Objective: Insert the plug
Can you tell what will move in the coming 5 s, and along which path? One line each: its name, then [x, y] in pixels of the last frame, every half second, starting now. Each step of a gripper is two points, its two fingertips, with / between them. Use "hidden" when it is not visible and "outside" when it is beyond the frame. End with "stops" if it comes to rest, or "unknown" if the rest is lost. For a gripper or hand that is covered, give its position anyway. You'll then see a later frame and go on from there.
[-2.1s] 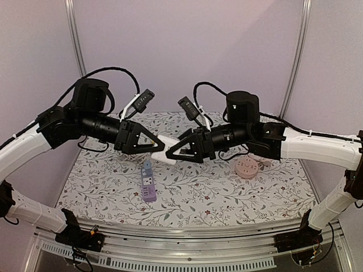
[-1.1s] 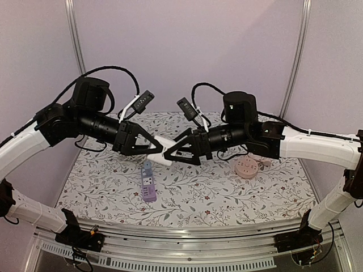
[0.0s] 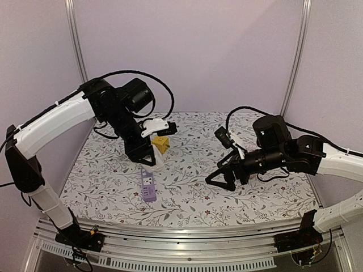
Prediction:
white cube plug adapter: [153, 159] [149, 171] [147, 173] [148, 177] [146, 175] [147, 174] [145, 168] stops
robot's left gripper: [151, 152]/[154, 164] [150, 164]/[151, 175] [146, 168]/[148, 179] [148, 173]/[150, 183] [146, 170]/[148, 180] [146, 169]/[147, 179] [145, 163]/[147, 173] [145, 164]/[146, 174] [147, 163]/[148, 173] stops
robot's right gripper: [206, 180]/[218, 166] [213, 184]/[225, 170] [220, 189]/[234, 175] [227, 190]/[241, 175] [231, 191]/[245, 176] [231, 192]/[245, 176] [229, 192]/[244, 177] [225, 191]/[240, 177] [224, 190]/[240, 177] [224, 191]/[239, 178] [221, 193]/[238, 180]

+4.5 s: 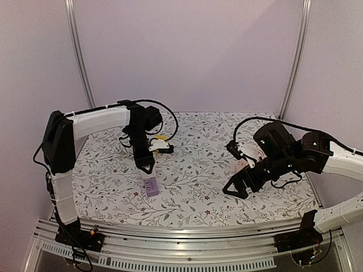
white cube plug adapter: [147, 168] [147, 168] [147, 168] [147, 167] [146, 166] [146, 164] [145, 162] [142, 164] [137, 180] [136, 185] [138, 185]
purple power strip: [149, 179] [149, 179] [150, 179] [150, 178] [149, 177] [148, 175] [147, 173] [144, 175] [139, 191] [138, 196] [138, 195]
robot's left gripper: [147, 163]/[149, 173] [147, 163]/[150, 173] [147, 164]/[150, 173] [146, 164]/[149, 173] [146, 162]/[148, 172] [146, 161]/[148, 171] [144, 158]/[146, 167] [141, 161]/[143, 170] [138, 177]/[137, 188] [137, 182]/[136, 194] [139, 183]/[138, 195]
robot's right gripper: [224, 191]/[239, 178] [221, 193]/[237, 180] [220, 192]/[237, 179] [217, 192]/[234, 180] [210, 192]/[228, 179] [210, 190]/[229, 177] [209, 189]/[228, 176] [209, 188]/[228, 175] [212, 191]/[231, 178] [215, 194]/[234, 182] [214, 194]/[233, 181]

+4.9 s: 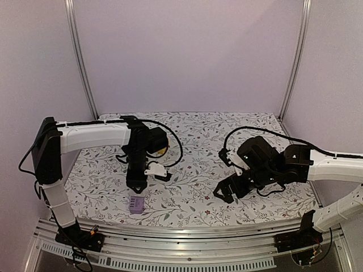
white cube plug adapter: [138, 185] [136, 185] [139, 182] [137, 180] [135, 178] [141, 173] [145, 168] [147, 162] stops
robot's left gripper: [139, 182]/[138, 194] [139, 183]/[137, 194] [140, 179]/[140, 190] [139, 176]/[140, 186] [133, 171]/[135, 181] [141, 164]/[140, 174] [146, 162]/[145, 173] [145, 154]/[143, 166] [148, 150]/[145, 161] [150, 152]/[146, 163] [151, 148]/[148, 165]
robot's right gripper: [214, 194]/[233, 181] [214, 196]/[232, 183] [211, 196]/[229, 182] [207, 191]/[225, 177] [199, 190]/[217, 176] [180, 184]/[193, 168] [155, 178]/[167, 158] [156, 172]/[164, 151] [154, 169]/[158, 151] [154, 168]/[157, 155] [152, 168]/[155, 155]

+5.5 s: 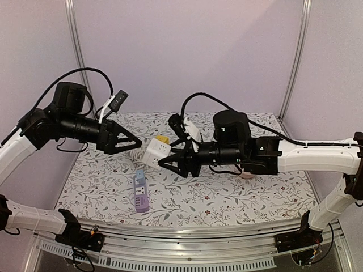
white cube plug adapter: [156, 154] [165, 134] [161, 140] [155, 146] [153, 147] [152, 147] [143, 158] [138, 168] [139, 175] [137, 183] [137, 185]
robot's left gripper: [134, 137]/[141, 143] [131, 138]/[141, 125] [141, 141]/[149, 123] [152, 150]/[160, 135] [152, 154]/[159, 138] [152, 152]/[158, 140] [140, 163]/[151, 153] [134, 171]/[148, 165] [134, 178]/[149, 174] [131, 185]/[146, 183] [131, 187]/[146, 186]
robot's right gripper: [159, 162]/[166, 149] [166, 144]/[176, 130] [164, 150]/[173, 134] [157, 156]/[164, 139] [156, 156]/[164, 139] [155, 155]/[163, 138] [178, 169]/[196, 148] [208, 170]/[229, 154] [216, 175]/[238, 161] [217, 179]/[240, 165] [215, 181]/[238, 167]

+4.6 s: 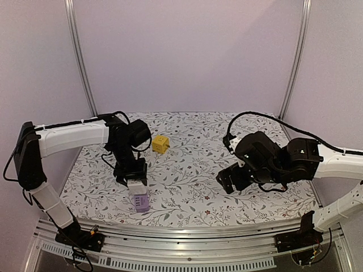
robot's right gripper: [217, 179]/[240, 165] [215, 181]/[238, 167] [215, 181]/[239, 168] [215, 181]/[239, 168] [215, 181]/[239, 168] [215, 181]/[239, 168] [215, 182]/[238, 168] [215, 183]/[238, 169] [215, 185]/[238, 170] stops

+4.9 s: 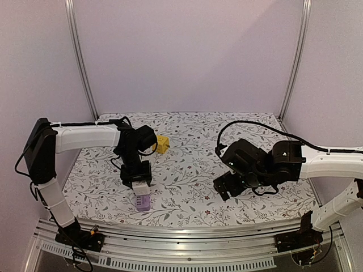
white cube plug adapter: [141, 185] [141, 185] [138, 185] [138, 185] [139, 185] [137, 185] [132, 185] stops
purple power strip: [142, 193] [142, 193] [139, 192] [139, 192] [139, 192] [138, 192] [133, 193] stops
pink round socket: hidden hidden hidden hidden hidden hidden hidden [246, 168] [246, 168] [246, 168] [238, 166]
robot's left gripper: [135, 189]/[149, 187] [134, 188]/[149, 187] [131, 188]/[145, 188] [131, 188]/[145, 189] [132, 188]/[146, 189] [126, 190]/[144, 192] [118, 173]/[142, 176] [116, 144]/[142, 145] [110, 146]/[134, 146] [100, 157]/[124, 154] [100, 162]/[124, 159]
robot's right gripper: [215, 187]/[237, 173] [212, 188]/[235, 173] [211, 186]/[233, 170] [211, 187]/[232, 170] [211, 188]/[232, 170] [210, 185]/[231, 167] [209, 182]/[230, 164] [217, 172]/[239, 158] [245, 159]/[267, 156] [243, 161]/[260, 163] [238, 161]/[247, 163]

